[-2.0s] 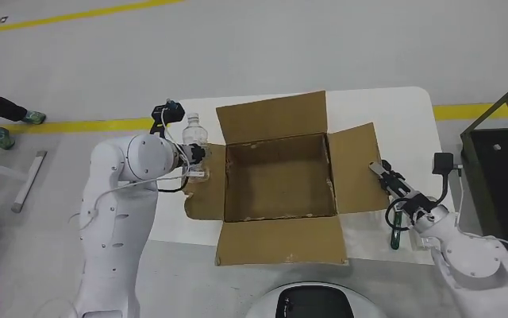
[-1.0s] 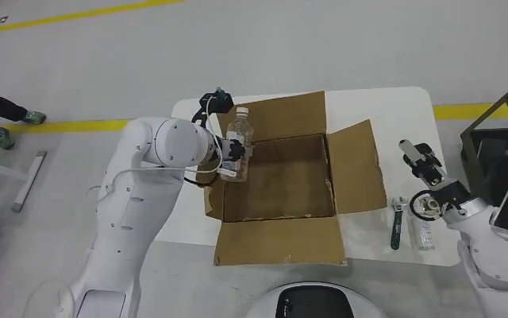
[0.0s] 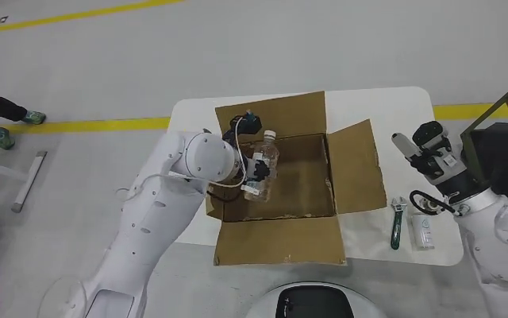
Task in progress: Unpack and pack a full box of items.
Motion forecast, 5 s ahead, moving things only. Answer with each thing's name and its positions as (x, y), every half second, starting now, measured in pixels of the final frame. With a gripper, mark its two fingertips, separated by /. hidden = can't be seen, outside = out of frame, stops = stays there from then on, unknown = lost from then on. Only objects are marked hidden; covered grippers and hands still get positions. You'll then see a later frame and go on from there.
clear plastic water bottle: (262, 167) (264, 174) (265, 180) (260, 184) (255, 186) (254, 189) stops
robot's left gripper: (254, 171)/(275, 175) (261, 178)/(281, 177) (260, 188)/(281, 188) (253, 190)/(273, 191) (250, 193)/(270, 195) (243, 193)/(267, 196) (234, 186)/(276, 192) (248, 174)/(294, 181) (185, 135)/(237, 147) (181, 135)/(233, 146) (166, 111)/(221, 128)
robot's right gripper: (391, 139)/(422, 127) (391, 139)/(423, 127) (387, 140)/(419, 128) (388, 141)/(420, 128) (388, 141)/(419, 126) (386, 143)/(418, 128) (399, 153)/(452, 143) (394, 170)/(448, 157) (389, 175)/(441, 160) (387, 176)/(439, 159) (384, 180)/(436, 163)

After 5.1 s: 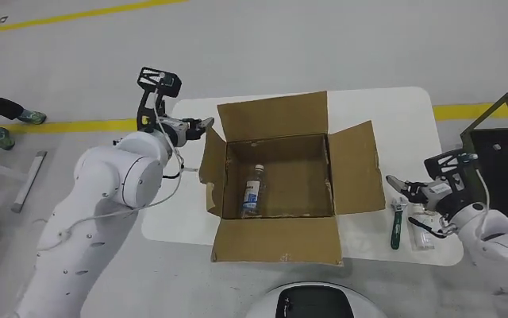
robot's left gripper: (161, 109)/(216, 124) (144, 132)/(197, 134) stops
robot's right gripper: (383, 181)/(434, 163) (380, 196)/(430, 172) (380, 193)/(431, 172) (376, 198)/(428, 186) (376, 192)/(428, 187) (377, 196)/(431, 196) (380, 214)/(435, 214) (378, 216)/(432, 216) (367, 224)/(419, 224) (380, 223)/(406, 223) (382, 225)/(409, 225)

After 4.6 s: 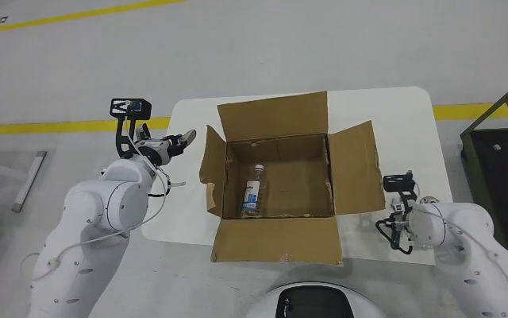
green-handled adjustable wrench: (398, 223) (398, 223) (398, 223) (398, 223) (398, 223) (392, 223) (387, 223) stops
robot's right gripper: (380, 223)/(409, 222) (381, 225)/(408, 225) (388, 227)/(413, 228) (386, 227)/(407, 228) (387, 229)/(407, 231) (390, 231)/(393, 231) (387, 228)/(389, 228) (381, 230)/(397, 226) (380, 225)/(396, 221) (380, 227)/(394, 224) (378, 227)/(392, 225)

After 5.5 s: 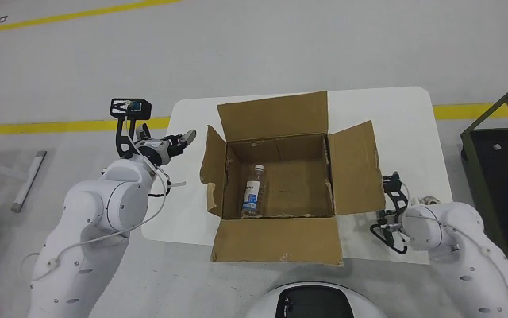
green-handled adjustable wrench: (384, 220) (396, 186) (412, 167) (362, 168) (304, 177) (297, 178) (283, 181) (276, 184) (277, 191) (280, 196) (280, 196)
robot's right gripper: (383, 221)/(384, 221) (393, 188)/(393, 188) (433, 165)/(432, 165) (344, 180)/(345, 180) (300, 183)/(301, 183) (298, 181)/(299, 182) (280, 184)/(281, 184) (273, 186)/(274, 186) (265, 187)/(275, 188) (270, 178)/(271, 178) (348, 142)/(348, 142)

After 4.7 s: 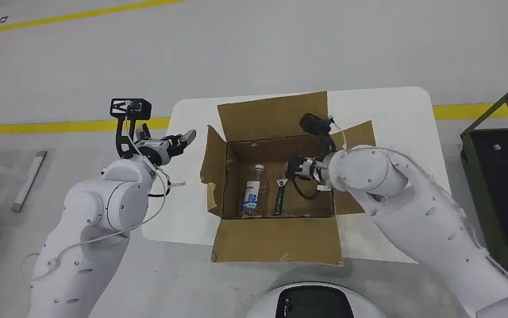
small white spray bottle: hidden (421, 227) (421, 227) (421, 227) (421, 227) (421, 227) (423, 227) (422, 225) (414, 218) (417, 182) (385, 167)
robot's right gripper: (283, 168)/(283, 168) (405, 150)/(406, 150) (467, 189)/(467, 189) (411, 209)/(438, 208) (407, 221)/(436, 219) (403, 224)/(450, 221) (400, 225)/(444, 223) (398, 227)/(434, 225) (403, 225)/(417, 224) (407, 169)/(416, 175) (378, 150)/(381, 155)

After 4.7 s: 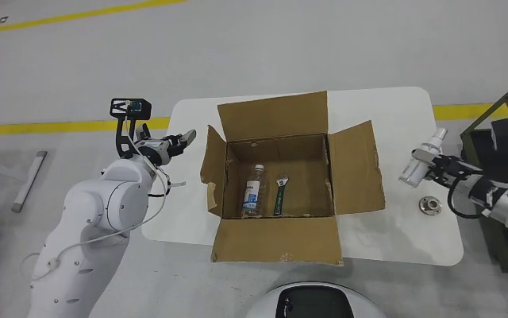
small white spray bottle: (422, 160) (361, 171) (300, 183) (283, 188) (277, 189) (271, 192) stops
robot's right gripper: (412, 153)/(416, 160) (333, 158)/(339, 162) (279, 183)/(290, 185) (274, 187)/(285, 189) (266, 188)/(282, 191) (264, 187)/(285, 190) (278, 162)/(292, 166) (428, 137)/(429, 137) (483, 187)/(483, 188) (458, 191)/(458, 191) (445, 193)/(447, 193)

